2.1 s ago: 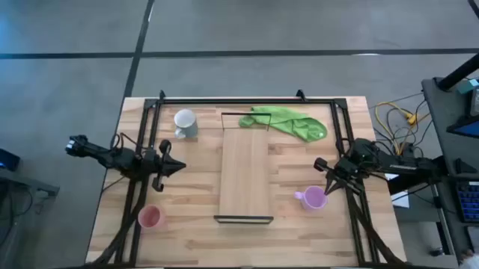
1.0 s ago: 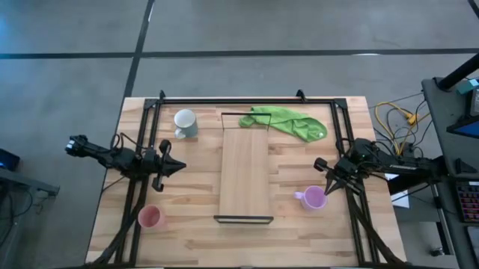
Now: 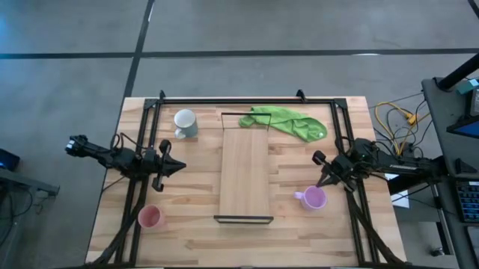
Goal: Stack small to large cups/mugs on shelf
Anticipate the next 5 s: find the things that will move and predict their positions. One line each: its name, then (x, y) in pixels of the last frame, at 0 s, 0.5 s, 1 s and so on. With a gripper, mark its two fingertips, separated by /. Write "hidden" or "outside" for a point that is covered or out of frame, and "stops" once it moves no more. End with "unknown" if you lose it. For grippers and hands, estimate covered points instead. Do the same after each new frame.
robot's left gripper: (186, 167)/(186, 167) (187, 163)/(187, 163) (182, 148)/(182, 148) (189, 128)/(189, 128) (186, 117)/(186, 117) (184, 110)/(184, 110) (179, 103)/(179, 103) (186, 105)/(189, 113) (184, 103)/(188, 110) (187, 105)/(191, 112) (188, 105)/(191, 112)
robot's right gripper: (317, 186)/(317, 186) (316, 182)/(316, 182) (329, 173)/(329, 173) (333, 144)/(333, 144) (315, 141)/(315, 141) (282, 150)/(282, 150) (284, 149)/(282, 149) (287, 158)/(283, 157) (317, 162)/(319, 159) (318, 186)/(320, 183) (315, 189)/(317, 186)

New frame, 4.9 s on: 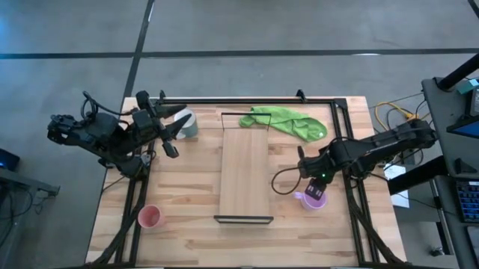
purple mug: (313, 198) (303, 190) (294, 181) (282, 170) (263, 143) (251, 137) (246, 137) stops
robot's right gripper: (314, 189)/(316, 186) (318, 189)/(319, 187) (316, 188)/(316, 188) (287, 157)/(287, 157) (271, 131)/(271, 131) (259, 127)/(259, 127) (250, 126)/(250, 126) stops

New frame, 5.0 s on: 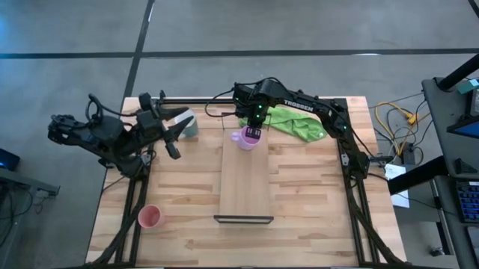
purple mug: (247, 138) (249, 141) (254, 141) (251, 140) (241, 133) (237, 132) (236, 132) (239, 134) (242, 144) (244, 146) (246, 148)

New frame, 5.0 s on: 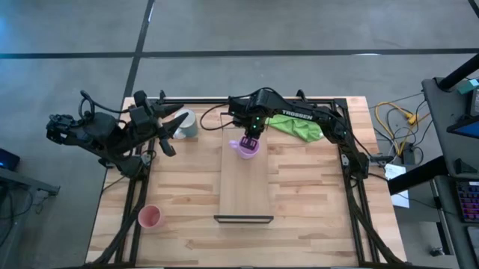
robot's left gripper: (184, 104)/(188, 111) (184, 104)/(188, 111) (184, 104)/(188, 111) (184, 104)/(188, 111) (184, 104)/(188, 111) (182, 101)/(186, 108) (170, 91)/(176, 97) (188, 128)/(191, 134) (176, 179)/(177, 185) (158, 196)/(158, 202) (156, 206)/(156, 212)
robot's right gripper: (251, 137)/(252, 137) (251, 137)/(252, 136) (249, 137)/(250, 135) (239, 133)/(239, 131) (239, 133)/(241, 132) (228, 141)/(230, 139) (251, 126)/(251, 123) (272, 121)/(272, 117) (273, 128)/(273, 125) (278, 141)/(278, 138) (278, 146)/(279, 143)

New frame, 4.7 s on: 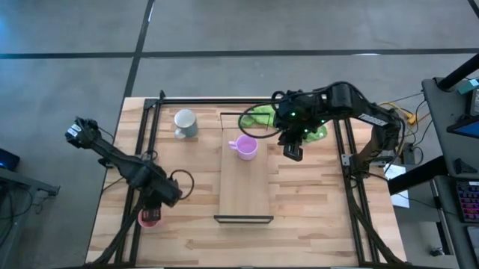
pink cup: (151, 217) (151, 217) (158, 218) (179, 202) (205, 179) (233, 175) (242, 174) (241, 175) (240, 176) (243, 175) (245, 175)
robot's left gripper: (155, 200)/(155, 207) (158, 207)/(158, 213) (158, 211)/(158, 211) (170, 188)/(170, 188) (209, 168)/(209, 168) (232, 163)/(232, 163) (241, 162)/(241, 162) (240, 164)/(240, 164) stops

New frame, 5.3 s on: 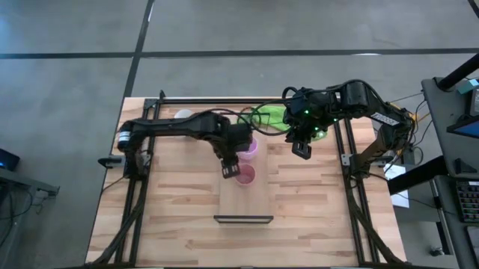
grey-green and white mug: (186, 124) (186, 124) (186, 124) (186, 124) (186, 124) (186, 124) (187, 123) (186, 128) (186, 141) (194, 155) hidden
robot's left gripper: (234, 160)/(234, 163) (207, 136)/(210, 139) (191, 120)/(194, 122) (197, 117)/(201, 118) (194, 114)/(197, 114) (193, 118)/(196, 119) (195, 118)/(198, 119) (194, 125)/(194, 125) (192, 143)/(193, 143) (193, 158)/(193, 158) (212, 183)/(212, 183)
robot's right gripper: (286, 141)/(286, 138) (286, 142)/(286, 139) (286, 144)/(287, 142) (286, 144)/(287, 142) (286, 144)/(287, 142) (286, 144)/(287, 141) (286, 144)/(286, 141) (286, 144)/(286, 141) (285, 144)/(285, 141) (277, 151)/(278, 148) (271, 151)/(271, 148)

